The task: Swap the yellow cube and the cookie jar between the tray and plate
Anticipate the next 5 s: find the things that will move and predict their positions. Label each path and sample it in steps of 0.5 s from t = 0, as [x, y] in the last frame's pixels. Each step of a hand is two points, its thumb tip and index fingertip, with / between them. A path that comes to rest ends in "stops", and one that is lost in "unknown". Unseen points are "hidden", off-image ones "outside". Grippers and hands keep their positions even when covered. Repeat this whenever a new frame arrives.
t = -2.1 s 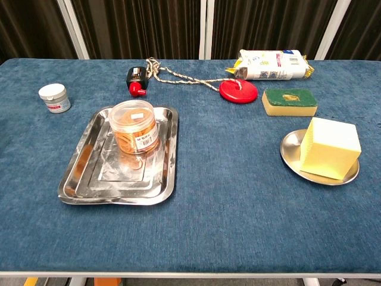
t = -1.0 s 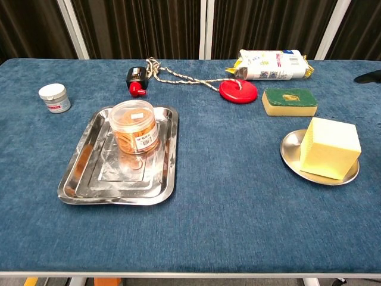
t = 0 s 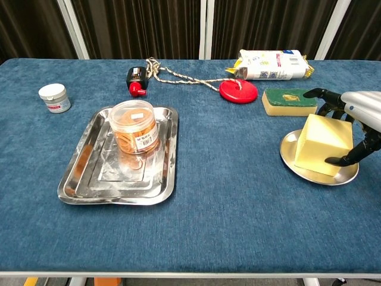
yellow cube: [323, 144] [277, 104] [231, 100] [218, 110] stops
clear jar with orange contents: [134, 127] [134, 127] [134, 127] [134, 127] [134, 127] [134, 127] [134, 127] [134, 127] [145, 126] [179, 136] [219, 159]
left hand: outside outside outside outside outside [53, 132]/[86, 55] [115, 144]/[151, 82] [127, 149]/[164, 99] [140, 144]/[170, 105] [173, 156]/[205, 117] [210, 181]/[248, 143]
right hand: [326, 160]/[304, 95] [279, 120]/[257, 52] [234, 113]/[209, 54] [227, 119]/[199, 60] outside outside outside outside outside outside outside

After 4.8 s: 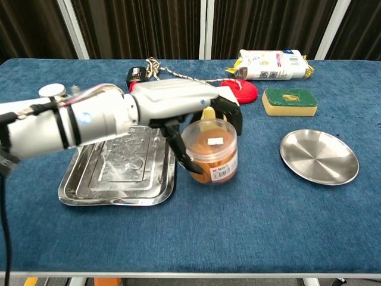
yellow cube: [217, 111] [217, 111] [217, 111] [217, 111] [217, 111] [217, 111] [222, 111] [222, 98] [146, 105] [129, 124] [128, 127]
clear jar with orange contents: [211, 151] [228, 168] [235, 169] stops
left hand: [202, 172]/[239, 133] [219, 190]/[257, 153] [215, 179]/[262, 132] [192, 127]/[235, 75] [199, 117]/[236, 64] [209, 124]/[241, 76] [215, 125]/[243, 79] [212, 113]/[242, 65] [136, 121]/[166, 70] [120, 139]/[147, 90] [78, 129]/[108, 69]

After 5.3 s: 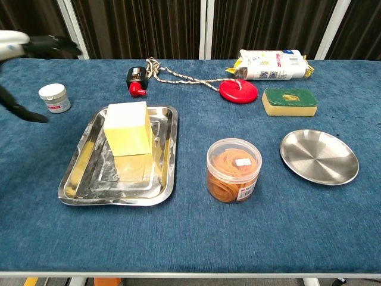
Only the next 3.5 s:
clear jar with orange contents: [233, 170] [233, 170] [233, 170] [233, 170] [243, 160] [299, 127] [317, 138] [317, 142]
right hand: outside outside [286, 180]/[222, 115] [253, 202]/[195, 146] [250, 183]/[214, 147] [301, 149]/[273, 111] [323, 160]/[290, 110] outside

